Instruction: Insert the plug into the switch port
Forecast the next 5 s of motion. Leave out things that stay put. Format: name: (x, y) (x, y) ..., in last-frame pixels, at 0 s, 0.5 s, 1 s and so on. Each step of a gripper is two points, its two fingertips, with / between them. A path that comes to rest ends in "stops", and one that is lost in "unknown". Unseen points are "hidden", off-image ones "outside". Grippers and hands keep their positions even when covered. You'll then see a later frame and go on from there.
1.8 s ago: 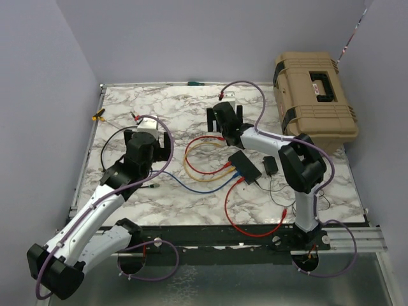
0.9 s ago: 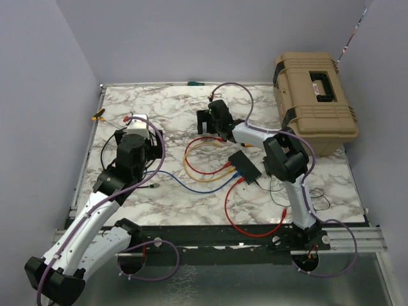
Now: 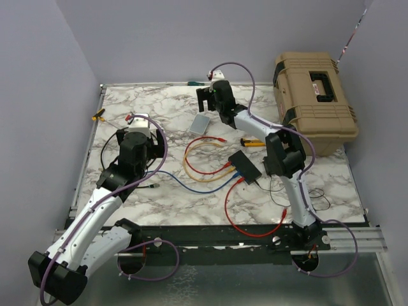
small light grey switch box: (200, 124) (200, 124) (205, 129) (210, 132) (211, 134) (210, 135) hidden (209, 135) stops
black network switch: (245, 167) (245, 167) (245, 167) (245, 167) (244, 167) (244, 167) (244, 167) (253, 178) (256, 181) stops
red ethernet cable: (205, 155) (205, 155) (205, 158) (205, 158) (204, 160) (204, 161) (204, 161) (213, 175) (216, 174) (215, 170) (215, 170)
yellow ethernet cable: (205, 163) (205, 163) (205, 163) (204, 164) (204, 165) (203, 166) (203, 166) (214, 178) stops
blue ethernet cable: (191, 182) (191, 182) (191, 182) (191, 182) (190, 183) (190, 184) (190, 184) (197, 192) stops
red ethernet cable: (251, 213) (251, 213) (251, 213) (251, 213) (251, 213) (251, 213) (251, 213) (253, 220) stops
robot's right gripper: (199, 103)/(217, 98) (190, 108)/(207, 102) (199, 115)/(215, 109) (218, 122)/(236, 119) (222, 130)/(240, 127) (189, 134)/(201, 129) (189, 147)/(195, 144) (209, 164)/(215, 161) (211, 157)/(228, 146) (207, 143)/(220, 129) (205, 141)/(217, 128)

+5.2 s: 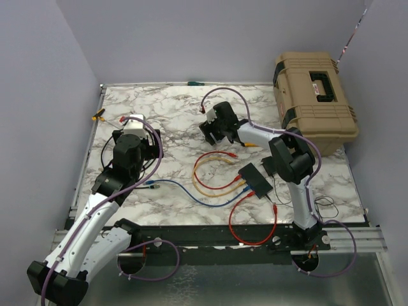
long black cable: (129, 157) (129, 157) (129, 157) (129, 157) (129, 157) (129, 157) (129, 154) (129, 144) (130, 142) (133, 141) (134, 140)
short black cable with plug: (139, 152) (139, 152) (139, 152) (139, 151) (140, 151) (140, 150) (140, 147) (140, 134) (142, 143) (153, 142) (171, 141)
robot's left gripper: (133, 140)/(158, 140) (133, 141)/(158, 140) (124, 145)/(147, 140) (132, 149)/(151, 145) (143, 156)/(150, 155) (149, 155)/(153, 154) (149, 145)/(149, 145) (143, 111)/(143, 111) (152, 149)/(152, 149) (167, 137)/(167, 137) (187, 142)/(187, 142)
robot's right gripper: (208, 139)/(218, 130) (215, 134)/(229, 132) (212, 131)/(229, 132) (212, 119)/(232, 120) (214, 119)/(234, 119) (214, 119)/(234, 119) (214, 119)/(234, 119) (214, 120)/(234, 119) (213, 120)/(233, 119) (215, 117)/(235, 115) (234, 115)/(253, 117)

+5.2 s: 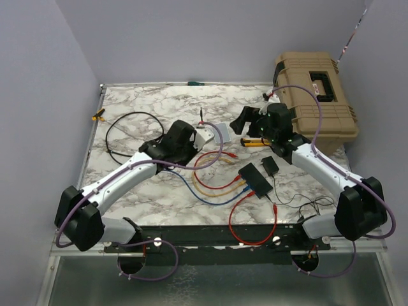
short black cable with plug: (180, 143) (188, 154) (192, 156) (194, 159) (195, 161) (196, 161) (197, 161) (201, 161) (204, 160) stops
robot's left gripper: (189, 156)/(189, 156) (194, 168)/(194, 168) (199, 170)/(199, 170) (202, 171)/(202, 171) (203, 172)/(203, 172) (203, 174)/(203, 174) (198, 164)/(202, 173) (210, 146)/(221, 157) (220, 138)/(233, 148) (227, 140)/(239, 149) (231, 144)/(231, 144)
robot's right gripper: (232, 123)/(250, 125) (229, 133)/(245, 134) (225, 130)/(234, 132) (224, 121)/(232, 124) (228, 115)/(232, 118) (230, 116)/(231, 116) (231, 120)/(232, 120) (231, 123)/(232, 124) (235, 131)/(235, 131) (234, 134)/(235, 135) (234, 135)/(235, 136)

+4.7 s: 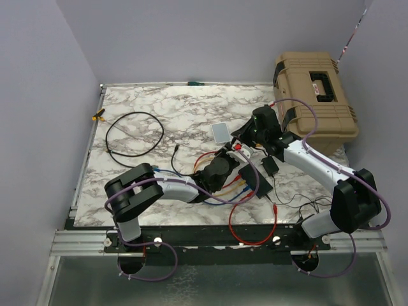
long black cable: (135, 140) (135, 140) (135, 140) (131, 137) (127, 136) stops
short black cable with plug: (204, 157) (205, 157) (186, 150) (177, 143) (176, 140) (177, 138) stops
robot's left gripper: (229, 142)/(236, 147) (229, 144)/(229, 144) (210, 129)/(210, 129) (202, 132)/(202, 132) (200, 140)/(200, 140) (201, 142)/(202, 142) (202, 142)/(202, 142) (203, 141)/(203, 141) (201, 141)/(202, 141) (192, 137)/(208, 144) (192, 139)/(210, 147)
robot's right gripper: (234, 135)/(235, 135) (234, 135)/(235, 136) (223, 116)/(236, 123) (227, 115)/(241, 119) (219, 115)/(233, 116) (214, 126)/(223, 126) (213, 128)/(222, 128) (214, 129)/(222, 128) (217, 132)/(226, 131) (219, 133)/(228, 132) (221, 129)/(231, 128)

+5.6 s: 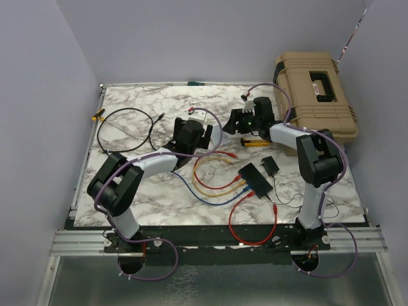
short black cable with plug: (178, 135) (178, 135) (178, 135) (178, 136) (177, 137) (176, 135) (176, 136) (176, 136) (176, 136) (176, 141) (176, 147)
robot's left gripper: (183, 131)/(204, 136) (199, 133)/(210, 139) (201, 138)/(207, 142) (201, 137)/(205, 139) (200, 133)/(201, 134) (202, 134)/(203, 134) (204, 136)/(206, 137) (205, 137)/(206, 138) (205, 140)/(206, 140) (206, 146)/(207, 146) (207, 157)/(208, 157)
robot's right gripper: (223, 129)/(234, 128) (225, 126)/(236, 125) (227, 125)/(238, 125) (228, 125)/(239, 125) (228, 125)/(238, 125) (225, 124)/(235, 124) (222, 126)/(230, 126) (218, 126)/(224, 126) (217, 129)/(221, 128) (219, 131)/(224, 130) (225, 135)/(229, 126)

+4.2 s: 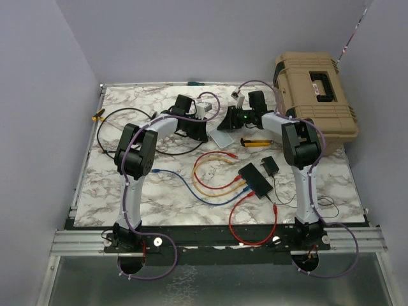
short black cable with plug: (176, 137) (176, 143) (177, 149) (180, 150) (183, 150) (184, 151) (185, 153) (185, 154) (184, 155) (185, 150) (187, 143)
robot's left gripper: (205, 141)/(207, 142) (206, 150)/(207, 150) (208, 159)/(209, 160) (212, 154)/(213, 155) (215, 156)/(215, 157) (214, 158)/(215, 159) (213, 160)/(214, 161) (213, 162)/(213, 163) (212, 163)/(213, 164) (212, 163)/(212, 164) (202, 152)/(206, 160)
robot's right gripper: (217, 129)/(221, 128) (221, 130)/(227, 127) (227, 141)/(229, 129) (218, 153)/(217, 144) (217, 154)/(217, 146) (217, 156)/(216, 151) (217, 157)/(217, 157) (216, 160)/(215, 153) (214, 162)/(212, 156) (213, 160)/(213, 160) (215, 151)/(215, 150)

